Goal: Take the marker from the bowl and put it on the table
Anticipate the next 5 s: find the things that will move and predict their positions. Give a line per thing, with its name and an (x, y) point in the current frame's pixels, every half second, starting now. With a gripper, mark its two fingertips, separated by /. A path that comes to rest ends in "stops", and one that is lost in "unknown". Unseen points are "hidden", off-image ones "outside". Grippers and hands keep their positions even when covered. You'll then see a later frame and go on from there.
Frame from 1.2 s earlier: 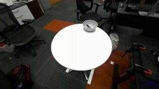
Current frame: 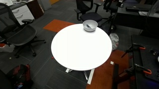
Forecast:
green-capped marker: (89, 26) (89, 26) (89, 26) (89, 26) (89, 26) (89, 26) (89, 26) (89, 26) (89, 27) (88, 25) (88, 23)
gripper: (121, 0)/(118, 6) (111, 3)/(105, 7) (102, 13)/(96, 16) (97, 17)/(91, 19) (95, 19)/(89, 21) (94, 22)/(88, 24) (93, 24)/(87, 26) (92, 25)/(87, 27) (90, 27)/(89, 27) (88, 24)/(87, 25) (86, 20)/(84, 21)

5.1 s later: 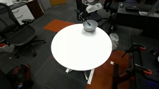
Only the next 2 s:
green-capped marker: (87, 22) (84, 30) (83, 37) (84, 40) (85, 42)
gripper: (85, 21)/(84, 21) (82, 27)/(81, 28) (81, 33)/(80, 34) (83, 37)/(81, 38) (84, 39)/(82, 40)

